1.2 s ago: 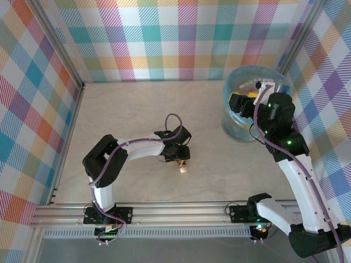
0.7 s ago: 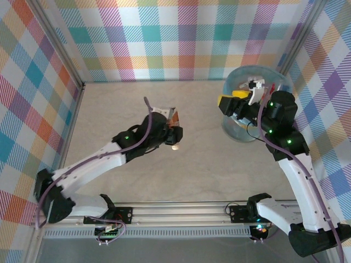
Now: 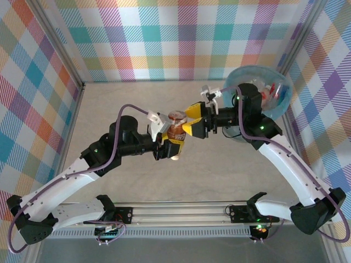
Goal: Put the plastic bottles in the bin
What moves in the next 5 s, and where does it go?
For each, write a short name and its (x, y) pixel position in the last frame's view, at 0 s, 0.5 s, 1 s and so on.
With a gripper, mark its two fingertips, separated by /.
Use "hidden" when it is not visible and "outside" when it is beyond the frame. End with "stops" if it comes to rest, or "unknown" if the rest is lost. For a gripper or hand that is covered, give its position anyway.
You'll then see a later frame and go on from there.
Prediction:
brown plastic bottle: (177, 133) (179, 137) (181, 137) (195, 122) (227, 96) (260, 85) (261, 92) stops
robot's left gripper: (178, 133)/(184, 143) (181, 137)/(186, 148) (179, 135)/(185, 149) (168, 130)/(177, 151) (164, 132)/(174, 152) (165, 133)/(176, 152) (167, 133)/(177, 152) (169, 133)/(179, 151) (168, 131)/(179, 149) (136, 117)/(158, 126) (92, 138)/(113, 131)
robot's right gripper: (184, 126)/(184, 114) (179, 136)/(177, 124) (179, 137)/(177, 128) (189, 131)/(188, 120) (224, 86)/(235, 80) (259, 82)/(272, 82) (261, 85)/(281, 88) (258, 87)/(268, 89) (256, 87)/(267, 90) (262, 93)/(277, 95) (241, 141)/(255, 143)

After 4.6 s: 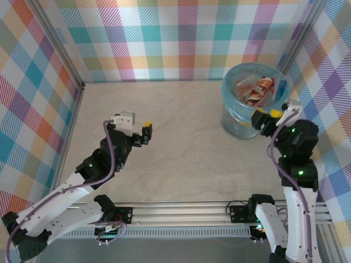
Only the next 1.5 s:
robot's left gripper: (122, 118)/(146, 121) (94, 140)/(114, 133) (114, 133)/(133, 133) (111, 131)/(129, 130)
robot's right gripper: (257, 108)/(271, 110) (240, 144)/(254, 146) (227, 139)/(241, 137) (226, 134)/(240, 130)

